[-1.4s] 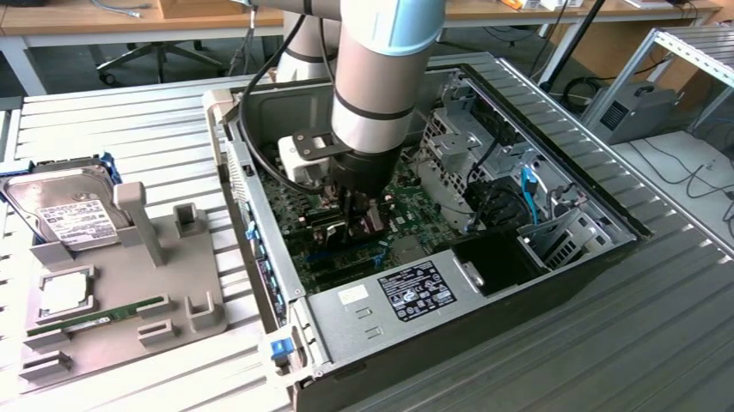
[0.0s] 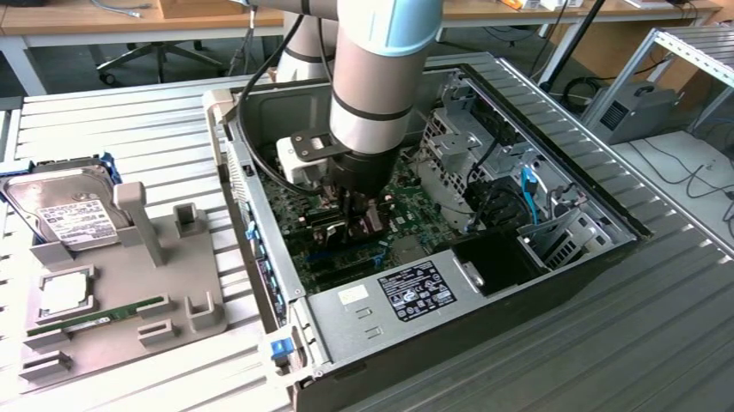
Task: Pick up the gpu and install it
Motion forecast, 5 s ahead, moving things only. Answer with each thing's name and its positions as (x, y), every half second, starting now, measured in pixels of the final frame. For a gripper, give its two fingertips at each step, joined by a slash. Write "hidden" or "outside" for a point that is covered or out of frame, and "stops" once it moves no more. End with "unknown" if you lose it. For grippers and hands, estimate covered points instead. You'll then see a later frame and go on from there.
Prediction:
gripper: (346, 225)/(351, 235) (345, 225)/(349, 235) (344, 225)/(348, 235) (344, 225)/(348, 235) (344, 225)/(348, 235) (344, 225)/(349, 236) (342, 221)/(350, 239) (342, 220)/(351, 238) (343, 217)/(351, 235) (344, 213)/(352, 231) (344, 208)/(353, 226)

